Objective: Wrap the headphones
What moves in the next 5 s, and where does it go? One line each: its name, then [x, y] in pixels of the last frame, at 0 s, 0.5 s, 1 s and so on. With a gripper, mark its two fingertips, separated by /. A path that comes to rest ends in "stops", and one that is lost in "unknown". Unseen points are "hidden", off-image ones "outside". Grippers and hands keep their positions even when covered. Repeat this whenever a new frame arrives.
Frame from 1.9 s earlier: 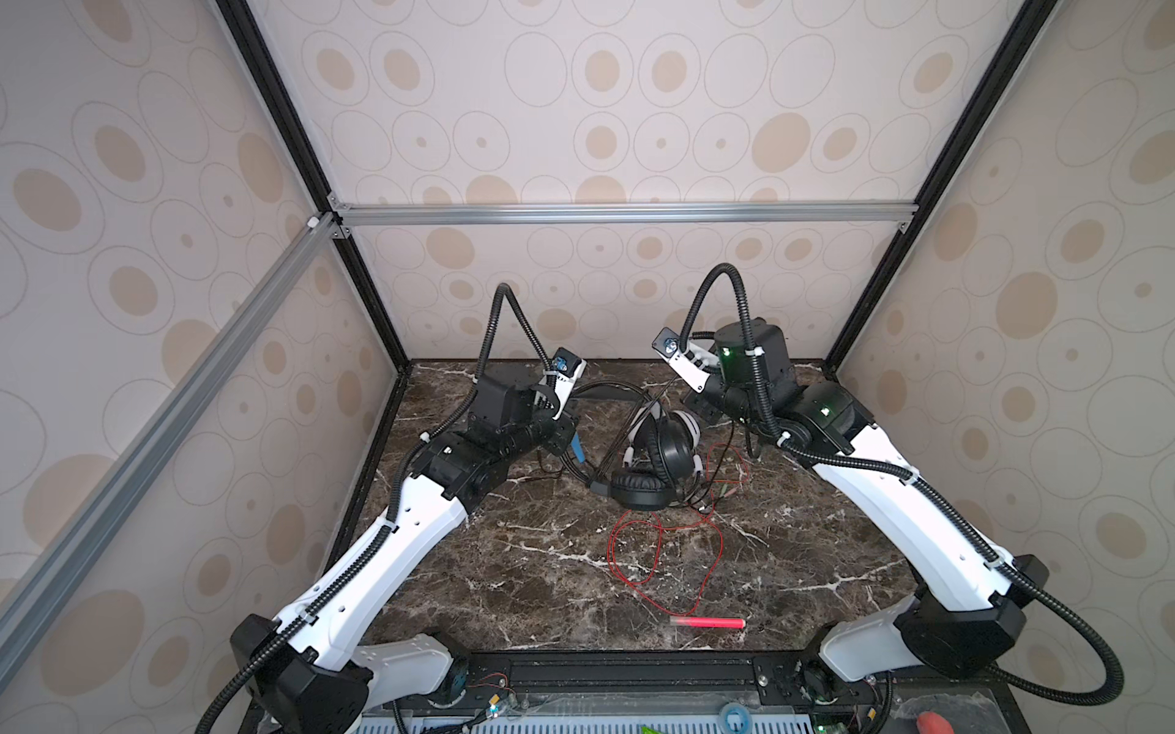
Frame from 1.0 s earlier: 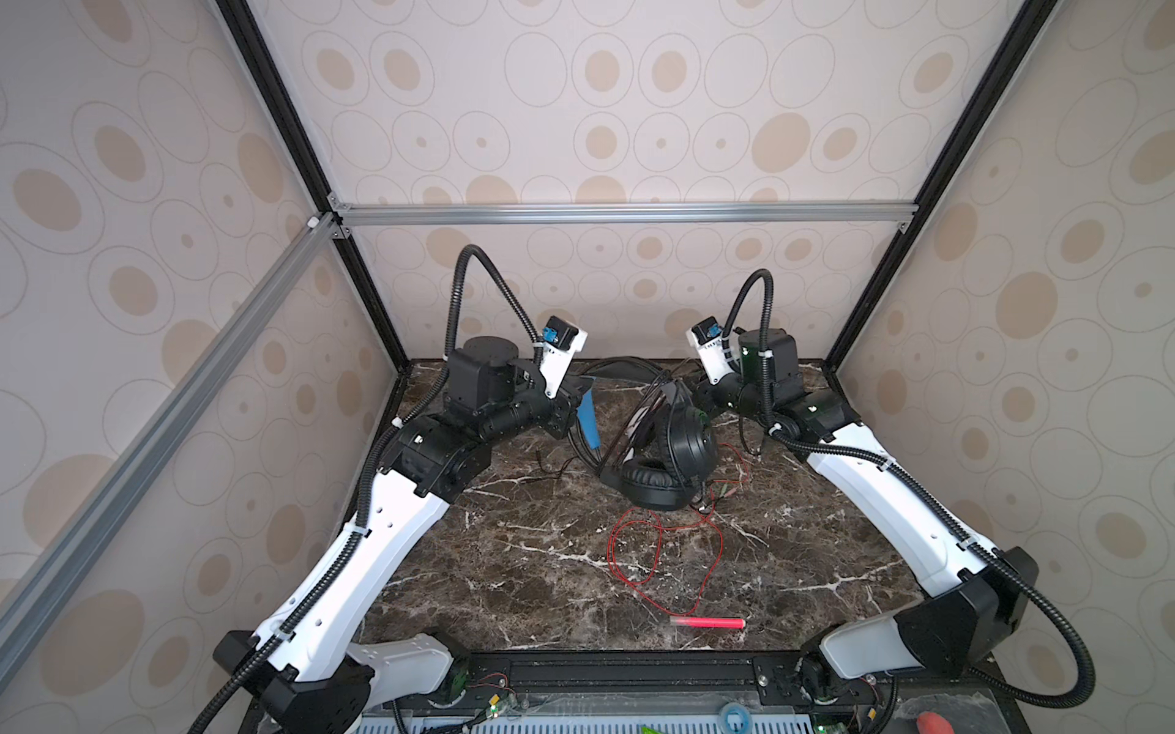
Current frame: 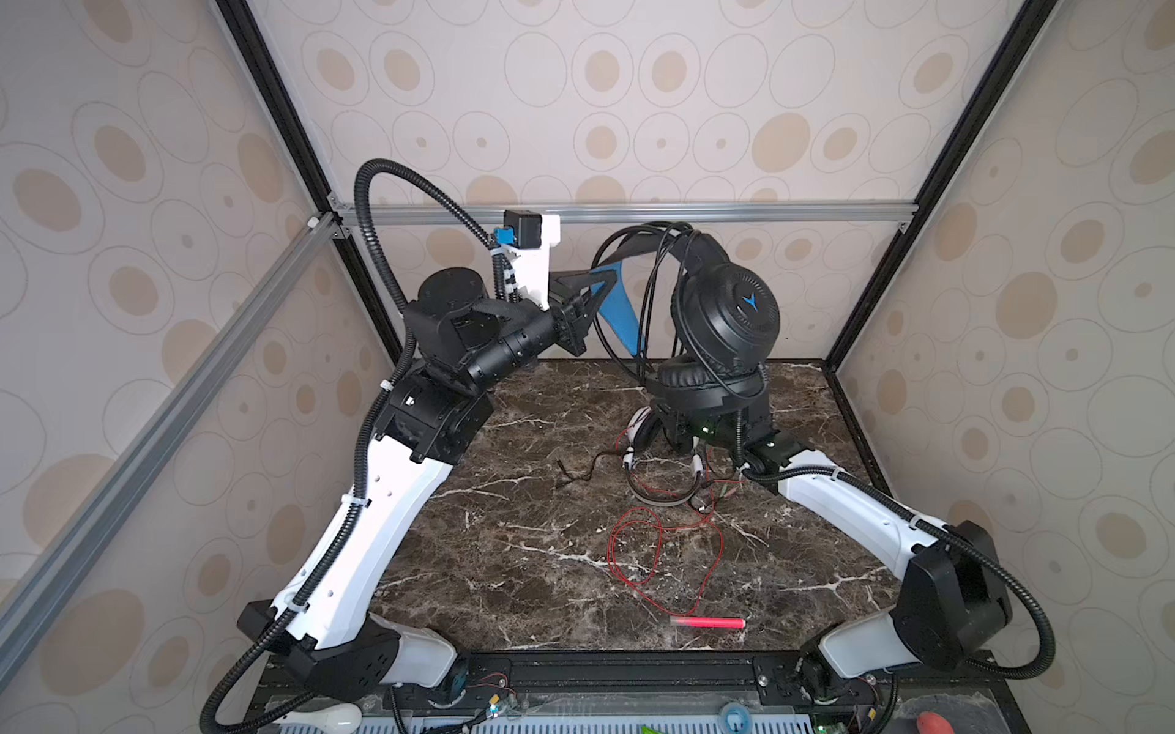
black and blue headphones: [694, 330] [675, 287] [655, 259] [628, 279] [605, 320] [611, 383] [624, 433] [636, 448] [647, 434] [664, 400] [680, 376]
left gripper: [615, 275]/[599, 301] [591, 259]/[582, 286] [569, 256]/[567, 283] [554, 289]/[557, 312] [547, 329]/[549, 348] [559, 377]/[554, 394] [569, 414]/[558, 431] [578, 421]/[566, 439] [589, 394]/[575, 415] [605, 346]/[590, 370] [613, 327]/[599, 351]
right gripper: [687, 433]/[690, 442] [661, 454]/[666, 462] [642, 482]/[648, 489] [639, 512]/[647, 517] [641, 493]/[649, 498] [644, 460]/[651, 466] [656, 430]/[663, 437] [679, 410]/[687, 418] [708, 405]/[715, 412] [719, 415]/[724, 423] [724, 441]/[728, 450]

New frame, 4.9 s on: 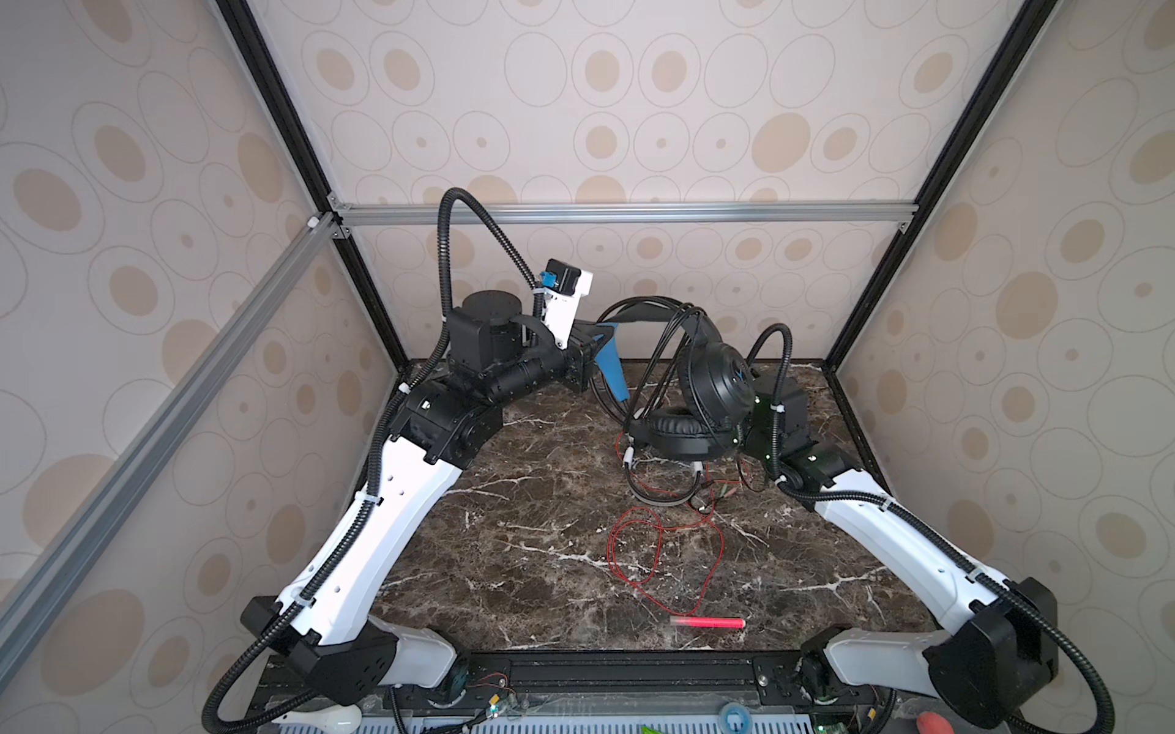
black and blue headphones: [679, 380] [682, 366] [684, 359] [678, 345] [662, 313] [653, 304] [644, 312] [631, 340] [623, 393] [632, 433] [639, 448]
left gripper: [613, 330]/[599, 354] [613, 318]/[599, 342] [612, 311]/[597, 335] [604, 307]/[592, 331] [584, 300]/[579, 324] [576, 308]/[576, 330] [572, 319]/[574, 339] [566, 349]/[567, 368] [568, 395]/[562, 412] [579, 426]/[568, 442] [586, 435]/[573, 451]
right gripper: [729, 437]/[732, 446] [711, 454]/[714, 463] [701, 461]/[705, 470] [697, 467]/[700, 476] [699, 477]/[703, 486] [686, 505]/[693, 513] [671, 528]/[679, 534] [662, 528]/[669, 534] [653, 488]/[660, 495] [648, 451]/[655, 458] [648, 446]/[655, 453]

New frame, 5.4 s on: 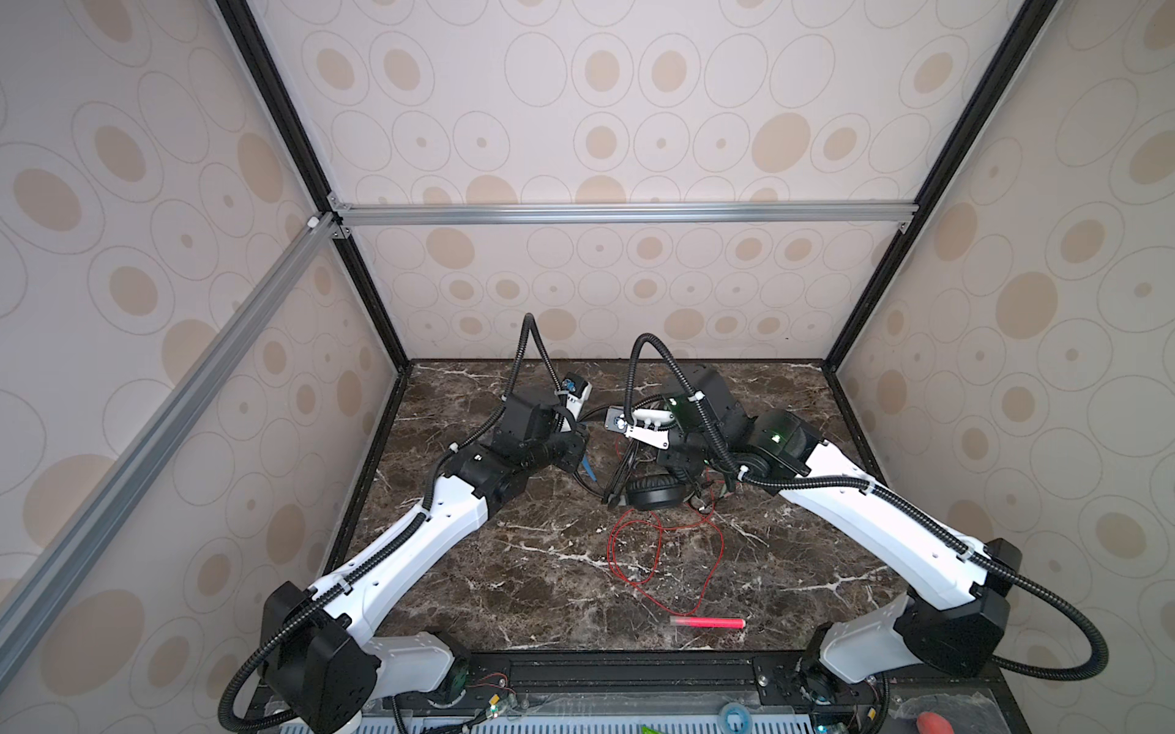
black and blue headphones: [641, 457] [643, 466] [644, 483] [642, 491] [638, 497] [636, 500] [634, 499] [625, 484] [597, 453] [584, 431] [571, 417]
left gripper: [587, 442]/[575, 459] [589, 446]/[576, 464] [593, 453]/[578, 472] [593, 458]/[578, 476] [592, 461]/[577, 479] [588, 462]/[573, 481] [586, 462]/[571, 481] [574, 459]/[562, 476] [549, 440]/[543, 455] [538, 420]/[535, 435] [528, 406]/[526, 421]
right gripper: [657, 461]/[665, 468] [661, 462]/[668, 470] [668, 468]/[676, 475] [674, 474]/[681, 481] [673, 473]/[682, 481] [680, 474]/[692, 486] [698, 474]/[716, 492] [710, 460]/[726, 482] [698, 452]/[710, 475] [688, 442]/[699, 467] [683, 435]/[695, 460]

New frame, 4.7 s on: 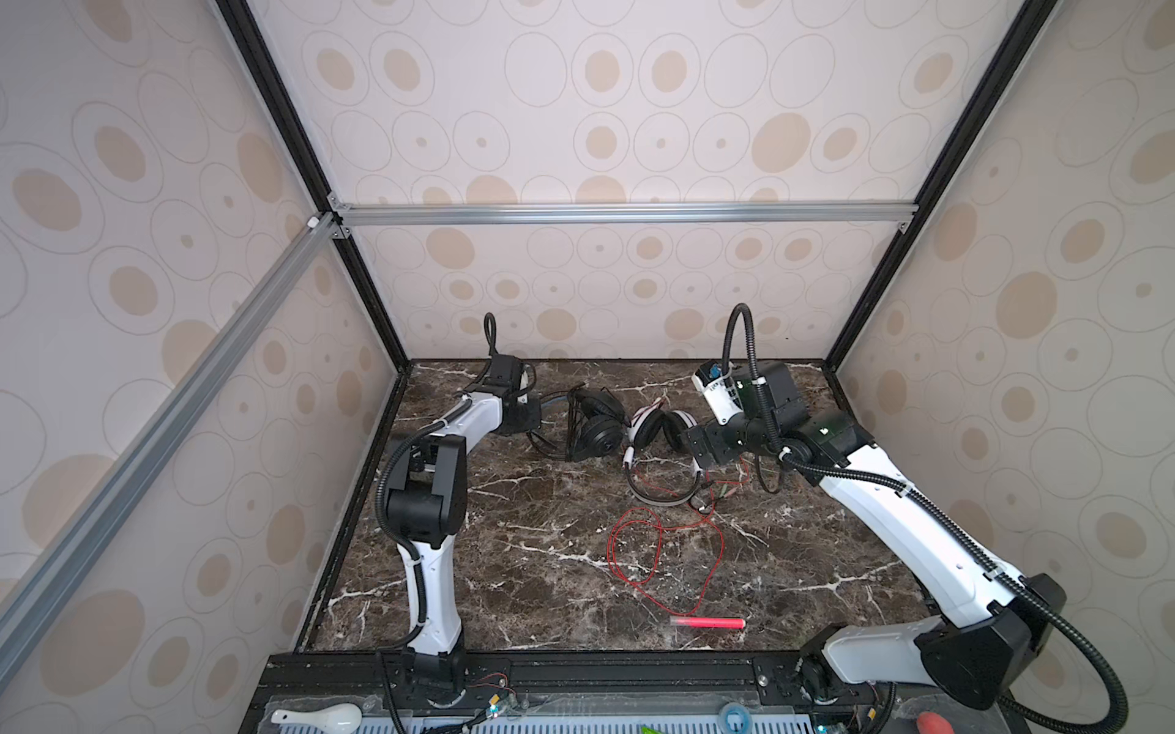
white headphones with red cable: [663, 453] [663, 453] [663, 453] [663, 453] [663, 453] [663, 453] [665, 453] [671, 452] [684, 458] [647, 496] [632, 501]
left gripper: [536, 411]/[532, 426] [521, 402]/[520, 417] [520, 400]/[518, 415] [522, 393]/[521, 419] [541, 399]/[539, 425] [632, 450]/[627, 475] [652, 470]/[641, 491] [650, 472]/[643, 485] [649, 458]/[640, 469] [612, 479]/[601, 485] [599, 484]/[587, 490]
right gripper: [685, 437]/[696, 462] [681, 433]/[694, 459] [686, 428]/[700, 456] [687, 427]/[701, 455] [688, 429]/[702, 457] [696, 450]/[708, 477] [713, 475]/[724, 503] [718, 473]/[729, 500] [727, 464]/[738, 492] [720, 461]/[731, 488] [690, 464]/[705, 490]

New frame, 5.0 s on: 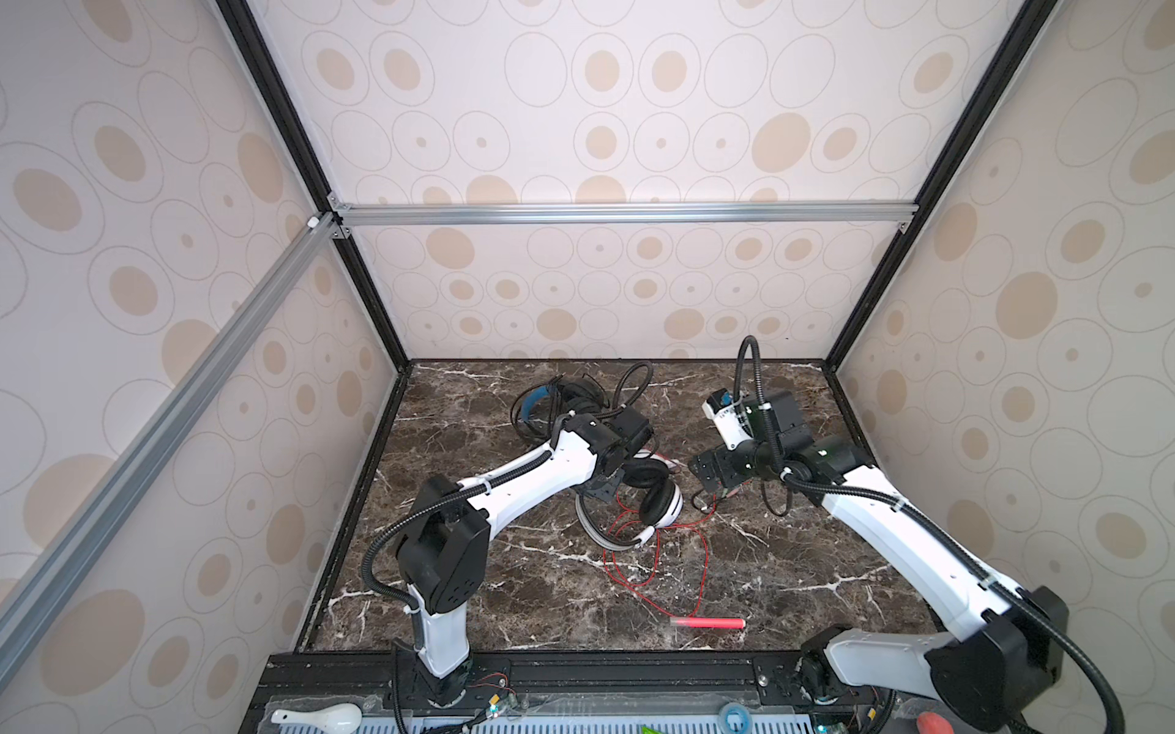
white headphones with red cable: [632, 501] [640, 501] [645, 503] [646, 502] [643, 500] [650, 498] [654, 492] [654, 492] [652, 481] [650, 464] [640, 451]
left gripper: [599, 484]/[587, 490] [603, 484]/[592, 490] [608, 486]/[597, 492] [608, 487]/[596, 493] [606, 489]/[591, 496] [627, 478]/[605, 483] [633, 477]/[610, 481] [619, 503]/[600, 510] [614, 494]/[599, 499] [605, 470]/[593, 474] [590, 449]/[579, 453]
right gripper: [690, 464]/[705, 490] [656, 440]/[666, 462] [652, 434]/[661, 454] [677, 436]/[685, 457] [727, 446]/[732, 464] [739, 455]/[743, 468] [731, 453]/[736, 469] [720, 457]/[727, 478] [718, 461]/[725, 483] [718, 467]/[725, 490] [719, 481]/[730, 507]

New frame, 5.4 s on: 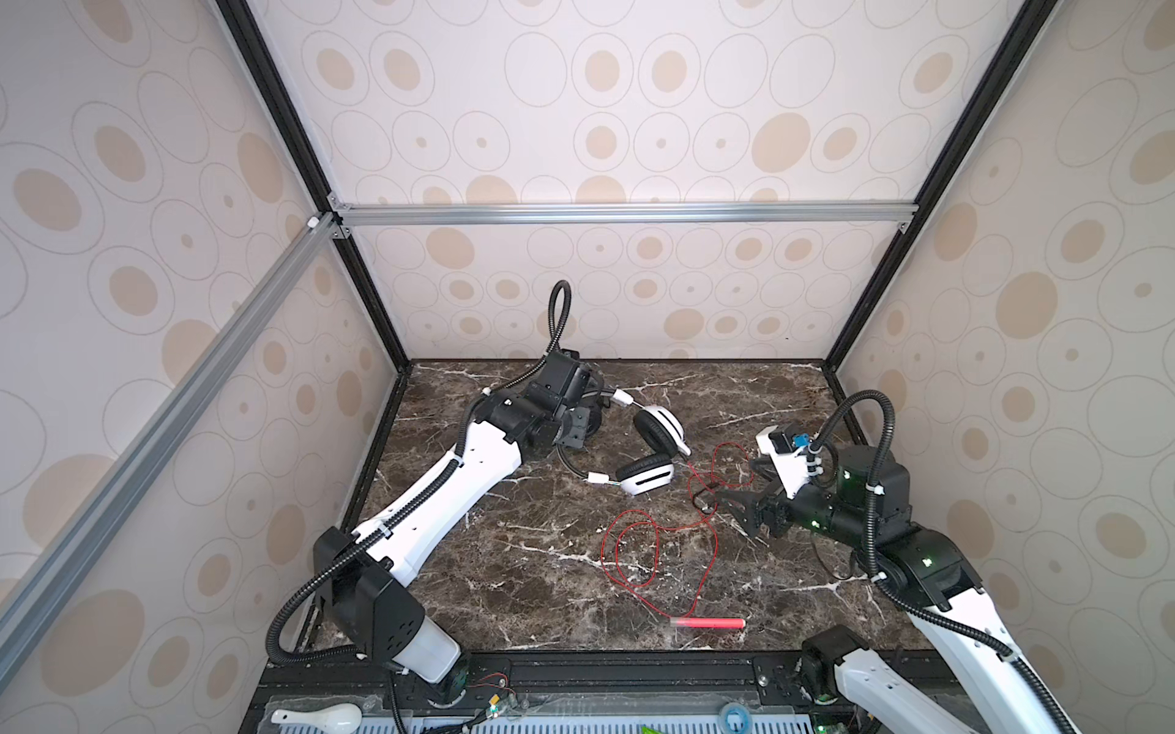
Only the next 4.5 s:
white headphones with red cable: [626, 444] [617, 438] [616, 425] [612, 402] [608, 379] [603, 385] [606, 411] [621, 451] [630, 468] [633, 474]
left gripper: [575, 437]/[564, 440] [560, 434]/[549, 438] [555, 423]/[544, 427] [550, 400]/[539, 404] [545, 377]/[533, 381] [542, 385]/[531, 388] [551, 401]/[540, 407] [571, 425]/[560, 434] [579, 437]/[568, 446] [580, 444]/[569, 454]
right gripper: [720, 499]/[738, 528] [707, 489]/[722, 515] [696, 479]/[707, 498] [697, 469]/[705, 484] [698, 459]/[703, 471] [711, 468]/[718, 478] [705, 457]/[712, 465] [681, 443]/[688, 450] [667, 441]/[674, 448] [667, 448]/[675, 455]

